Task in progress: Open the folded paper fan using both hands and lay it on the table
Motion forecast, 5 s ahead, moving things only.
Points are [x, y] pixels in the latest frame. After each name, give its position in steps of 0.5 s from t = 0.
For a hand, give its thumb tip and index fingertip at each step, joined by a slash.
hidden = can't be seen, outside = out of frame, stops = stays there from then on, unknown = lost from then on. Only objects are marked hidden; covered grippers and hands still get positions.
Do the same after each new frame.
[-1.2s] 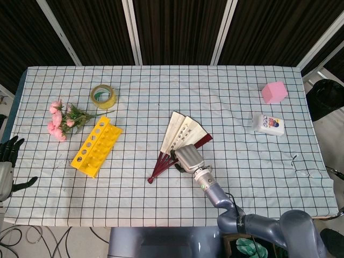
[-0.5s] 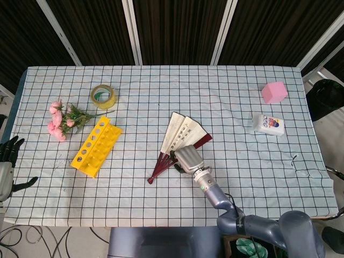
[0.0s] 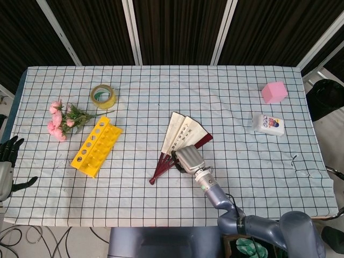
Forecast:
paper folding fan with dark red ribs: [181, 142] [182, 141] [180, 138] [178, 132] [176, 117] [172, 109] [161, 114] [154, 118] [148, 122] [148, 122] [155, 115]
left robot hand: [37, 177]/[24, 139] [37, 177]/[23, 138] [36, 176]/[21, 137] [40, 171]/[25, 133] [58, 152]/[48, 117] [82, 125]/[78, 100] [105, 118]/[104, 100] [123, 123]/[122, 106] [134, 130]/[134, 113] [133, 130]/[134, 117] [126, 121]/[125, 115]
right robot hand: [176, 164]/[175, 161] [176, 161]/[175, 158] [174, 151]/[173, 147] [174, 134]/[172, 131] [174, 114]/[173, 110] [170, 105]/[169, 101] [158, 110]/[157, 106] [152, 114]/[151, 110] [148, 119]/[147, 114] [149, 120]/[148, 116] [168, 114]/[167, 110]

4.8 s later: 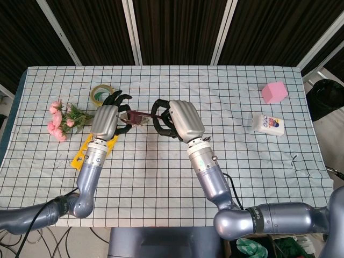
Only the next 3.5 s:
paper folding fan with dark red ribs: [152, 118] [160, 111] [174, 108] [188, 107] [197, 109] [201, 114] [204, 121] [212, 128]
left robot hand: [130, 125]/[130, 117] [119, 116]/[117, 111] [121, 116]/[120, 111] [129, 112]/[128, 108] [132, 112]/[130, 108] [132, 117]/[130, 113] [133, 125]/[131, 121] [133, 128]/[131, 125]
right robot hand: [154, 119]/[153, 114] [188, 106]/[187, 102] [208, 103]/[207, 99] [226, 103]/[226, 99] [235, 108]/[235, 104] [239, 114]/[238, 110] [241, 125]/[241, 121] [241, 141]/[246, 119]

